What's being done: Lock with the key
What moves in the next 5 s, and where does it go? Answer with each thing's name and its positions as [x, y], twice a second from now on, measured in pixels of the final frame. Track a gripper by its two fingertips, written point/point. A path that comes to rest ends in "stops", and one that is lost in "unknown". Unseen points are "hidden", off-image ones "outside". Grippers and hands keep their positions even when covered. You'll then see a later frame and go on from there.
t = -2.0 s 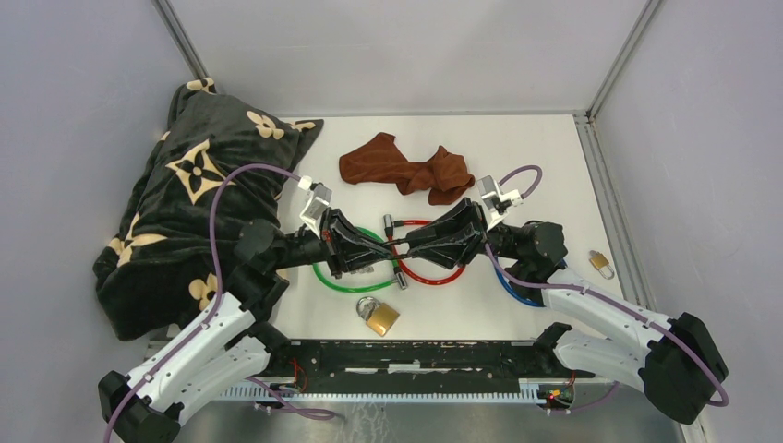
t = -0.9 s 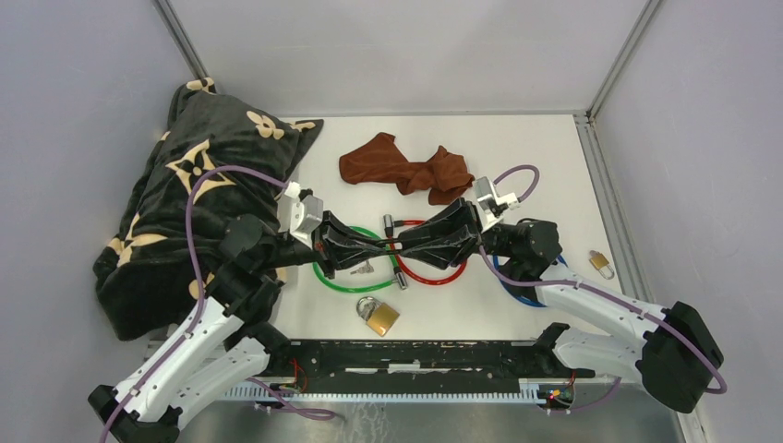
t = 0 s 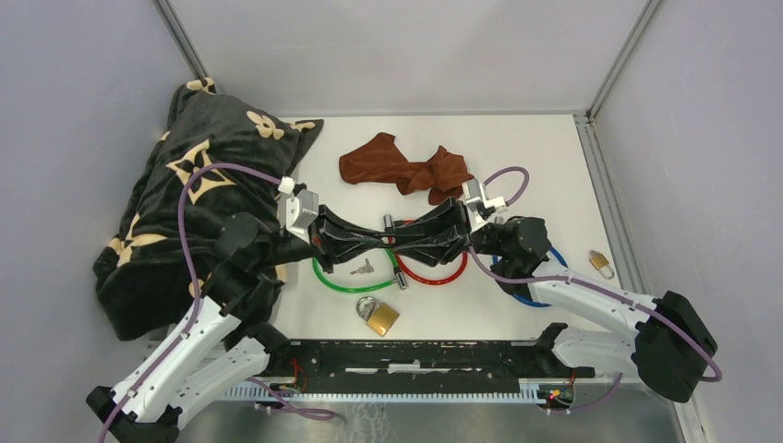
black padlock: [391, 240] [390, 243] [389, 236] [385, 229] [384, 226] [387, 235] [391, 252] [391, 259] [390, 265] [384, 268] [399, 283]
black-headed key: hidden hidden hidden hidden hidden hidden hidden [411, 254] [409, 262] [429, 251] [451, 248]
robot's left gripper: [386, 240]/[386, 240] [386, 247]/[386, 247] [386, 243]/[386, 243] [384, 235]/[384, 235] [385, 231]/[385, 231] [387, 238]/[387, 238] [383, 255]/[383, 255] [375, 265]/[375, 265] [375, 269]/[375, 269] [373, 269]/[373, 269] [376, 277]/[376, 277]
robot's right gripper: [389, 250]/[387, 236] [388, 249]/[386, 235] [384, 243]/[382, 229] [379, 236]/[378, 221] [376, 233]/[375, 219] [383, 239]/[382, 225] [393, 267]/[391, 245] [417, 275]/[416, 244] [412, 264]/[412, 255] [423, 261]/[423, 261] [461, 242]/[461, 242]

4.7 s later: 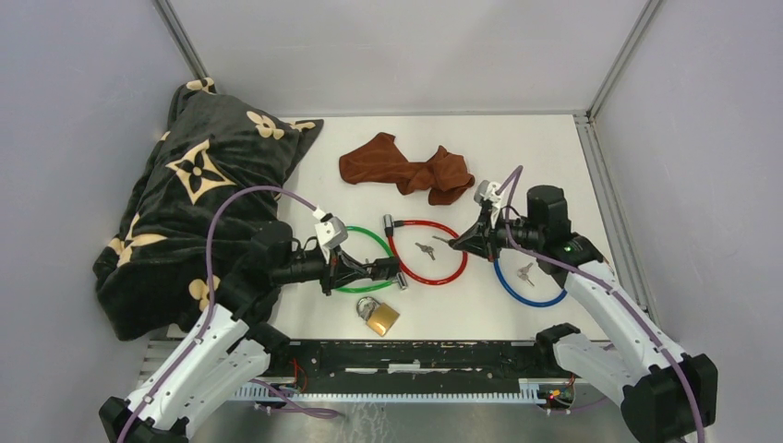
black padlock: [380, 269] [416, 294] [445, 326] [448, 317] stops
black-headed key: [447, 241] [454, 254] [461, 270] [465, 275] hidden [420, 311] [427, 296] [436, 300] stops
robot's left gripper: [368, 271]/[368, 271] [406, 301]/[406, 301] [440, 323]/[440, 323] [434, 285]/[451, 306] [374, 248]/[396, 265] [341, 236]/[362, 244] [335, 228]/[356, 238] stops
robot's right gripper: [453, 244]/[453, 244] [463, 254]/[463, 254] [467, 273]/[467, 273] [469, 283]/[469, 283] [441, 322]/[441, 322] [426, 316]/[426, 316] [423, 293]/[423, 293] [442, 300]/[442, 299] [445, 269]/[454, 254] [492, 258]/[515, 248] [486, 258]/[508, 250]

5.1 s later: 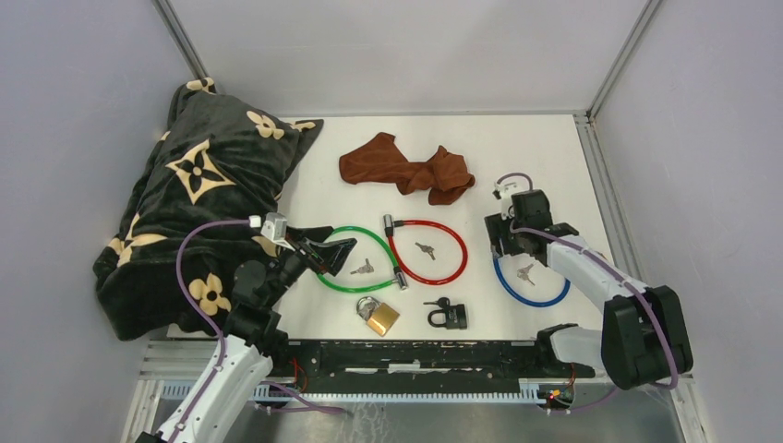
small brass padlock: [601, 263] hidden hidden hidden hidden hidden hidden hidden hidden hidden [394, 269]
robot's left gripper: [333, 227]/[354, 238] [333, 227]/[354, 238] [334, 228]/[355, 238] [335, 228]/[355, 238] [335, 228]/[355, 238] [334, 228]/[355, 238] [335, 228]/[355, 238] [347, 232]/[366, 251] [351, 237]/[368, 258] [355, 234]/[369, 263] [371, 235]/[372, 275]
robot's right gripper: [494, 247]/[518, 241] [586, 235]/[619, 256] [594, 254]/[618, 277] [589, 255]/[610, 272] [589, 253]/[609, 268] [594, 251]/[607, 261] [561, 239]/[576, 247] [523, 235]/[538, 239] [533, 226]/[548, 230] [462, 223]/[474, 218] [395, 277]/[396, 263]

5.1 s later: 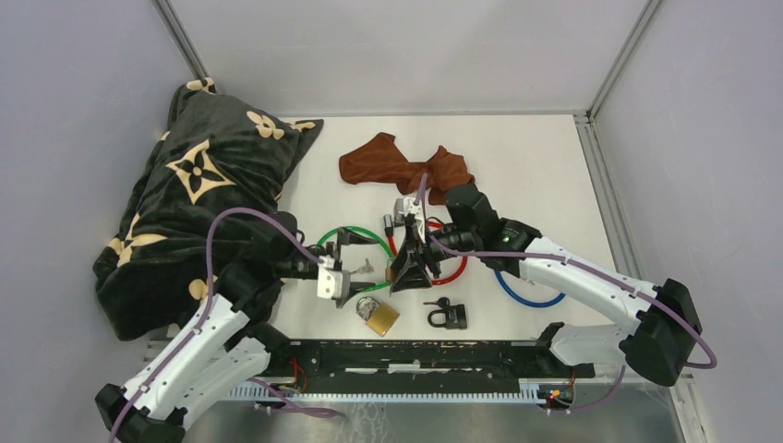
robot's left gripper: [379, 244]/[376, 283] [389, 273]/[380, 295] [387, 277]/[384, 284] [385, 281]/[384, 282] [384, 284]/[383, 285] [390, 278]/[390, 279] stops
robot's right gripper: [392, 284]/[391, 269] [382, 290]/[379, 274] [379, 292]/[377, 276] [380, 293]/[377, 277] [397, 290]/[393, 250] [393, 295]/[391, 266] [392, 295]/[389, 270] [386, 282]/[386, 280] [388, 288]/[387, 266] [389, 279]/[388, 276] [391, 281]/[391, 280]

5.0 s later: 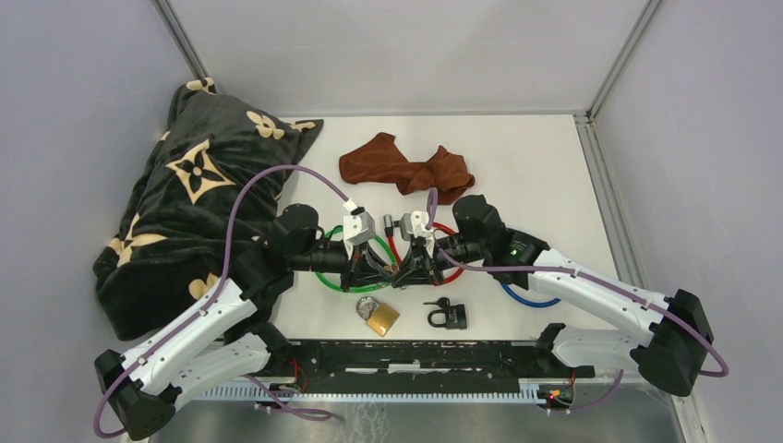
small brass padlock: [389, 270] [390, 272] [387, 278] [387, 278] [387, 278] [392, 271] [396, 263] [398, 259] stops
robot's left gripper: [394, 276]/[395, 277] [395, 275]/[395, 276] [390, 281]/[390, 282] [389, 282]/[389, 283] [389, 282]/[389, 284] [394, 275]/[394, 276] [400, 266]/[400, 268] [402, 264]/[403, 265] [403, 261]/[403, 264] [403, 257]/[404, 273] [397, 259]/[399, 271]
robot's right gripper: [391, 281]/[391, 281] [393, 281]/[393, 274] [400, 280]/[398, 252] [393, 288]/[390, 261] [391, 289]/[389, 274] [392, 293]/[391, 271] [393, 287]/[394, 268] [390, 275]/[390, 271] [390, 269]/[390, 269] [390, 264]/[390, 264] [392, 260]/[392, 260]

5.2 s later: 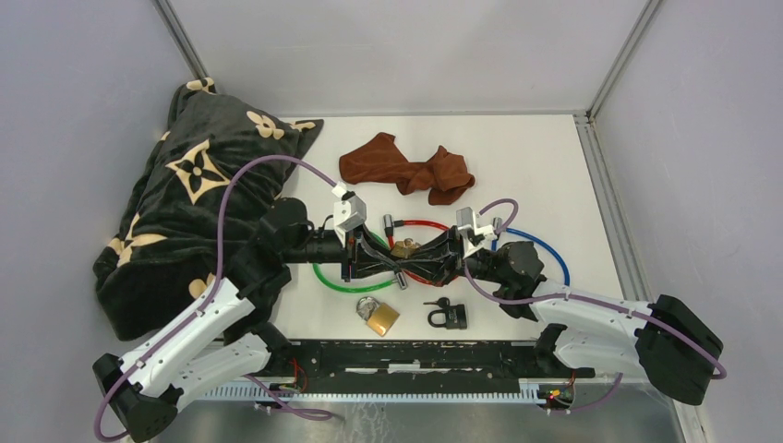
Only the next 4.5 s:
small brass padlock: [400, 252] [400, 252] [399, 251] [398, 250] [397, 247] [393, 248] [390, 265] [390, 258] [390, 252] [398, 247]
robot's left gripper: [398, 259]/[399, 265] [394, 255]/[395, 262] [396, 252]/[396, 256] [397, 256]/[397, 256] [396, 254]/[396, 254] [390, 248]/[390, 248] [384, 267]/[384, 267] [384, 266]/[384, 266] [383, 254]/[385, 268] [378, 236]/[383, 258]
robot's right gripper: [391, 259]/[391, 259] [391, 260]/[391, 260] [391, 259]/[391, 259] [390, 260]/[390, 260] [388, 266]/[388, 257] [390, 287]/[389, 244] [385, 262]/[390, 226] [385, 264]/[385, 258] [385, 260]/[386, 256] [402, 250]/[403, 246]

